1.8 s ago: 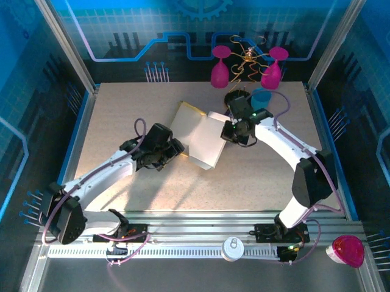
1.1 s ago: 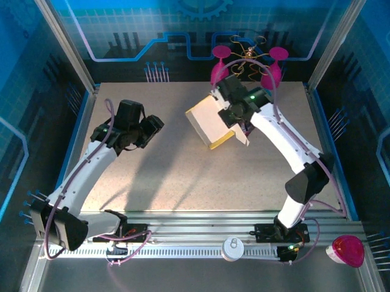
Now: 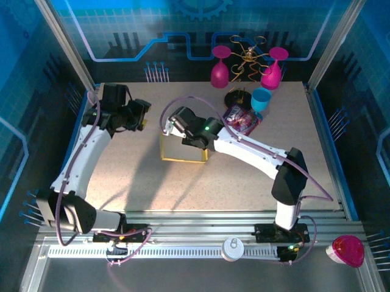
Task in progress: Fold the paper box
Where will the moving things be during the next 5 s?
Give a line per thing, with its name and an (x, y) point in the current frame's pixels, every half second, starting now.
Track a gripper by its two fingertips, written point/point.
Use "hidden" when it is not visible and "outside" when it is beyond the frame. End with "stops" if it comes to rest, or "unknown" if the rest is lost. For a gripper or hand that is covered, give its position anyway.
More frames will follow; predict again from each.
yellow paper box: (184, 144) (182, 143) (182, 141) (183, 141) (184, 142) (186, 142) (189, 143) (191, 143) (191, 141) stops
robot's left gripper: (146, 120)/(149, 109) (155, 114)/(157, 104) (170, 122)/(171, 112) (172, 129)/(172, 117) (173, 129)/(173, 120) (174, 131)/(174, 125) (175, 130)/(175, 128) stops
robot's right gripper: (192, 127)/(192, 127) (198, 120)/(198, 120) (197, 119)/(197, 119) (196, 120)/(196, 120) (196, 123)/(196, 123) (194, 124)/(195, 124) (194, 126)/(194, 125) (194, 127)/(194, 126) (194, 127)/(200, 114) (238, 101)/(251, 103) (224, 115)/(233, 122)

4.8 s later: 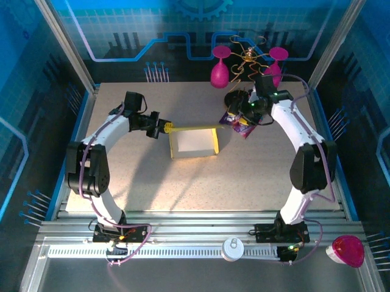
yellow paper box: (194, 139) (194, 139) (194, 139) (192, 139) (193, 139) (193, 140) (193, 145) (194, 151) stops
robot's left gripper: (173, 128)/(173, 128) (173, 128)/(173, 128) (173, 128)/(173, 128) (173, 127)/(173, 127) (173, 127)/(173, 126) (173, 130)/(173, 130) (170, 145)/(172, 139) (164, 153)/(170, 144) (169, 157)/(174, 152) stops
robot's right gripper: (230, 114)/(239, 120) (218, 118)/(226, 125) (215, 122)/(221, 128) (214, 125)/(218, 129) (214, 125)/(216, 128) (213, 130)/(216, 132) (211, 139)/(213, 140) (213, 144)/(216, 145) (213, 146)/(216, 147) (212, 148)/(220, 150) (213, 147)/(222, 149)

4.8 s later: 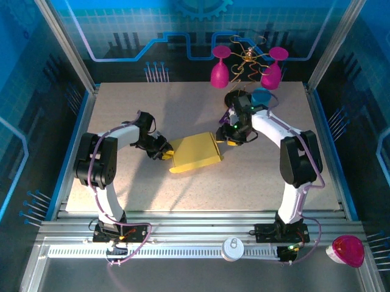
yellow paper box: (195, 152) (194, 151) (193, 150) (191, 150) (190, 149) (188, 148) (189, 143) (186, 132) stops
robot's left gripper: (171, 156)/(173, 154) (171, 156)/(172, 154) (168, 155)/(170, 153) (169, 154)/(169, 154) (166, 155)/(166, 155) (165, 156)/(165, 156) (154, 144)/(163, 134) (158, 143)/(163, 128) (162, 142)/(163, 126) (168, 140)/(167, 128) (169, 136)/(168, 129)
robot's right gripper: (217, 142)/(227, 144) (211, 149)/(217, 150) (210, 150)/(215, 151) (212, 140)/(221, 143) (206, 142)/(214, 146) (199, 143)/(205, 147) (200, 142)/(203, 146) (201, 128)/(203, 134) stops

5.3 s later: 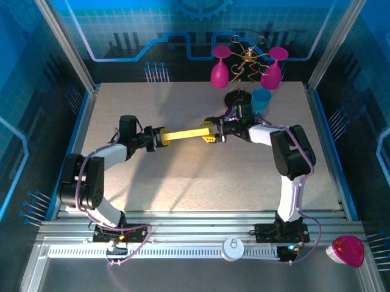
yellow paper box: (185, 134) (181, 146) (176, 156) (175, 156) stops
robot's left gripper: (170, 139)/(169, 133) (163, 152)/(163, 145) (157, 162)/(157, 155) stops
robot's right gripper: (201, 126)/(202, 137) (215, 116)/(221, 126) (203, 144)/(205, 142) (204, 150)/(206, 147) (203, 149)/(203, 149) (203, 149)/(203, 149) (202, 149)/(202, 148) (200, 148)/(205, 144) (200, 146)/(205, 143) (199, 148)/(202, 145) (201, 146)/(202, 145)

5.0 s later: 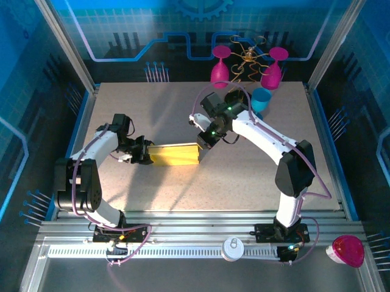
robot's left gripper: (156, 160)/(156, 153) (156, 160)/(156, 152) (156, 159)/(156, 153) (156, 159)/(156, 153) (156, 160)/(156, 147) (149, 160)/(152, 141) (134, 156)/(142, 149) (138, 163)/(151, 159) (141, 159)/(153, 157) (146, 155)/(151, 154) (148, 154)/(151, 153)
robot's right gripper: (201, 146)/(202, 145) (201, 145)/(201, 145) (199, 146)/(199, 146) (199, 145)/(199, 145) (200, 146)/(200, 146) (201, 144)/(201, 144) (201, 142)/(201, 142) (199, 141)/(200, 141) stops

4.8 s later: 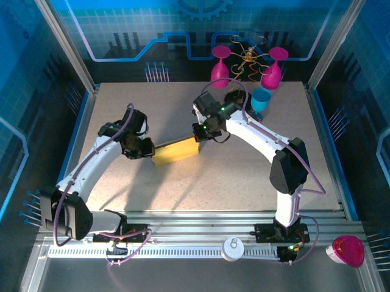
robot's left gripper: (147, 154)/(152, 153) (150, 152)/(150, 152) (150, 153)/(150, 153) (152, 154)/(152, 154) (154, 154)/(154, 154) (156, 154)/(156, 154) (156, 155)/(156, 155) (151, 154)/(161, 149) (148, 151)/(162, 150) (155, 144)/(170, 152) (159, 146)/(171, 157)

